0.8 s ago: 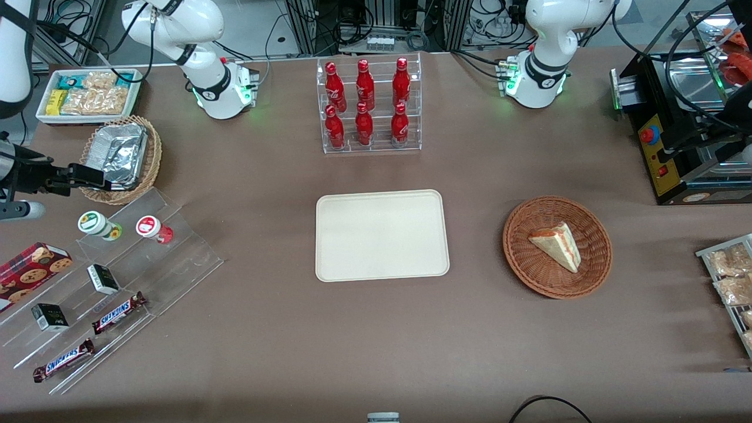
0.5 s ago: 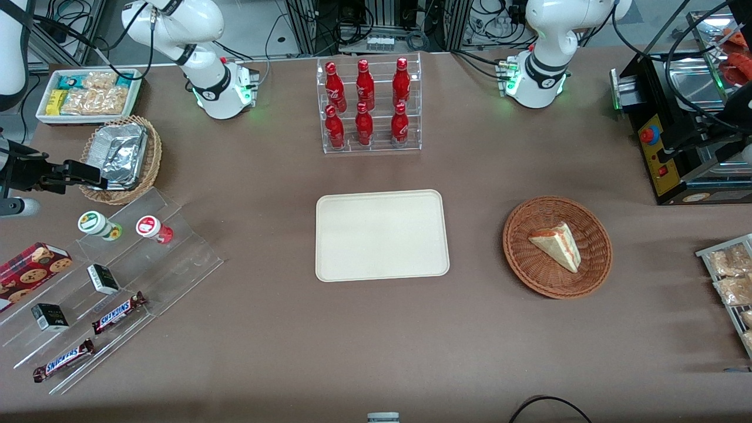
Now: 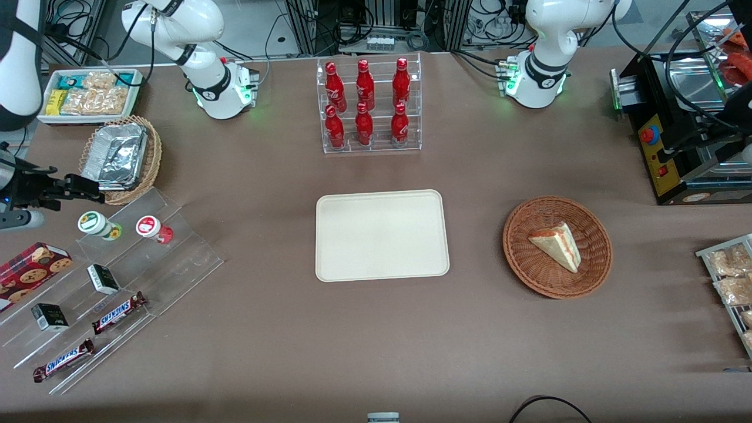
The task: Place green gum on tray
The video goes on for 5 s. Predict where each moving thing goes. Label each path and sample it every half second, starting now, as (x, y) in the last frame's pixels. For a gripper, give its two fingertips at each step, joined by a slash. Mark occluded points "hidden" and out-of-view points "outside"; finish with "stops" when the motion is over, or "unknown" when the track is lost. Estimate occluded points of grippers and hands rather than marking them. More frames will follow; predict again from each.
green gum bottle with white lid: (99, 226) (99, 226) (99, 226) (99, 226) (98, 226) (106, 223) (151, 220) hidden hidden hidden hidden
gripper: (63, 208)/(103, 201) (63, 232)/(100, 213) (65, 239)/(98, 215) (70, 237)/(102, 214) (84, 235)/(106, 220) (84, 230)/(104, 216) (133, 227)/(153, 214) (219, 217)/(241, 210) (299, 220)/(321, 218) (356, 229)/(377, 230) (364, 232)/(384, 233)

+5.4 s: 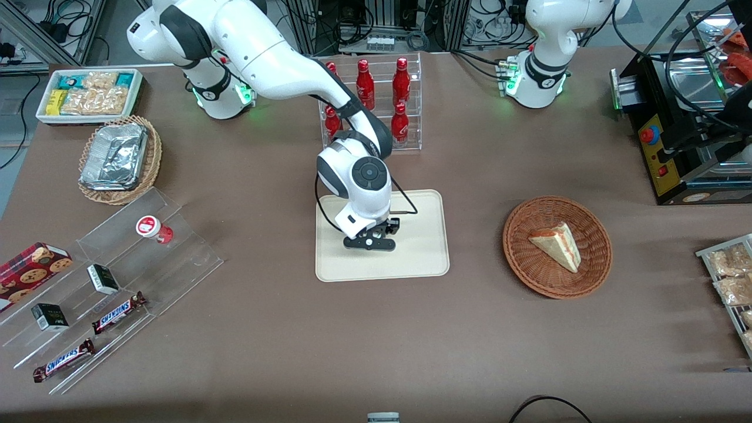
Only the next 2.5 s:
gripper: (363, 234)/(384, 235) (362, 236)/(392, 237) (353, 235)/(385, 233) (299, 228)/(336, 224) (227, 232)/(266, 227) (146, 224)/(184, 225)

